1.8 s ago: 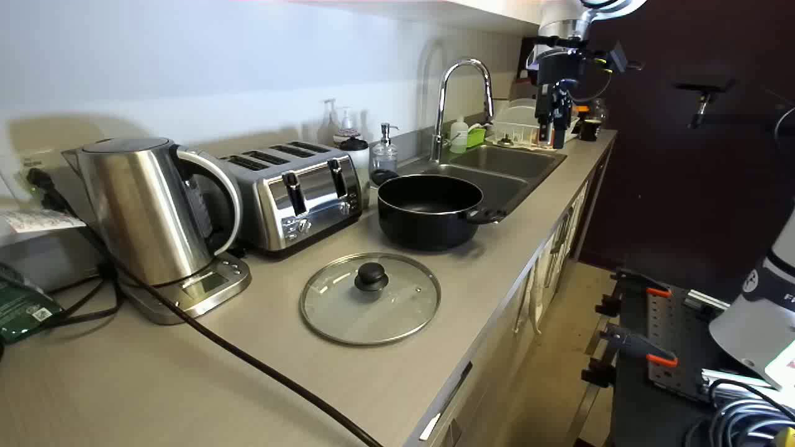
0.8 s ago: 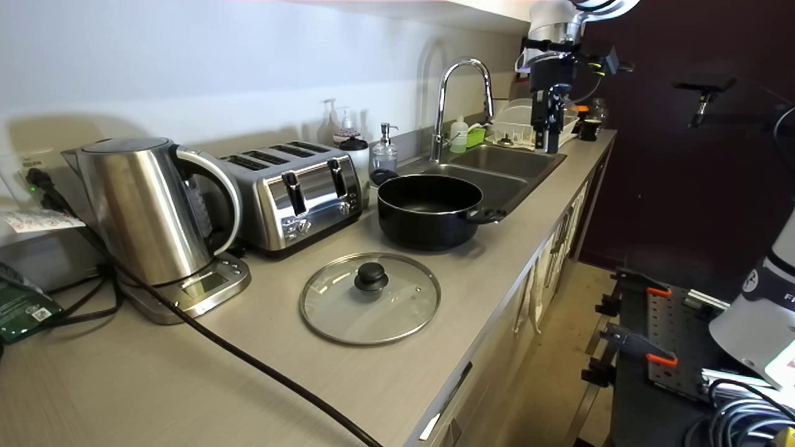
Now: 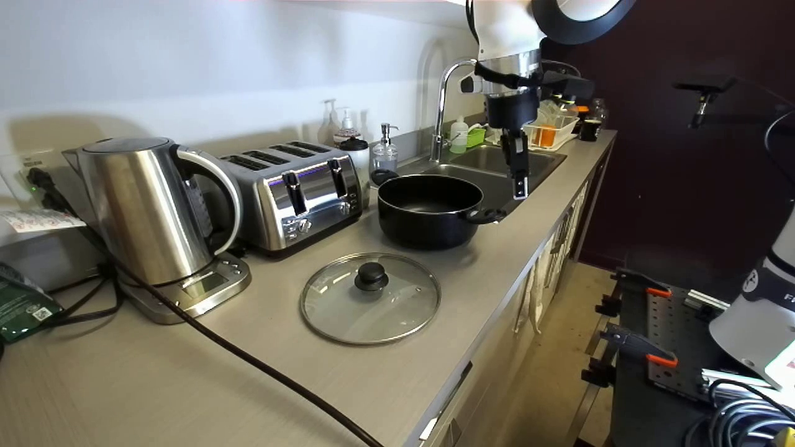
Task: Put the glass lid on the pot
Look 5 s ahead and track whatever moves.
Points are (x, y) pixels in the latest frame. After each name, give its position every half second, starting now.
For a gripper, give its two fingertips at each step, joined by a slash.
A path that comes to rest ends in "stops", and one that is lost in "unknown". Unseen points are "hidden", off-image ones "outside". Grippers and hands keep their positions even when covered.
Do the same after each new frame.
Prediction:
glass lid with black knob: (370, 297) (370, 297) (370, 297) (370, 297) (370, 297) (370, 297) (369, 300) (369, 301) (389, 286) (409, 247) (429, 197)
gripper: (512, 178)/(518, 197) (470, 202)/(481, 228) (433, 225)/(445, 254) (402, 242)/(415, 274) (384, 250)/(392, 281) (373, 257)/(376, 286) (368, 265)/(369, 281) (367, 270)/(369, 287) (381, 259)/(388, 276) (407, 217)/(416, 233) (426, 166)/(430, 179)

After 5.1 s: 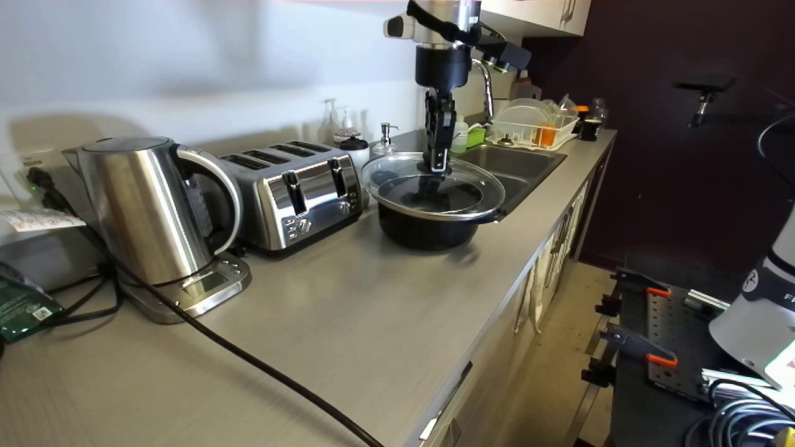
glass lid with black knob: (434, 184) (439, 176) (443, 169) (436, 169) (433, 170) (432, 174) (432, 179) (431, 185) stops
gripper: (431, 159)/(435, 170) (445, 148)/(446, 157) (445, 148)/(442, 155) (439, 150)/(433, 156) (436, 151)/(429, 157) (437, 154)/(430, 160) (437, 163)/(430, 170) (437, 169)/(430, 176) stops

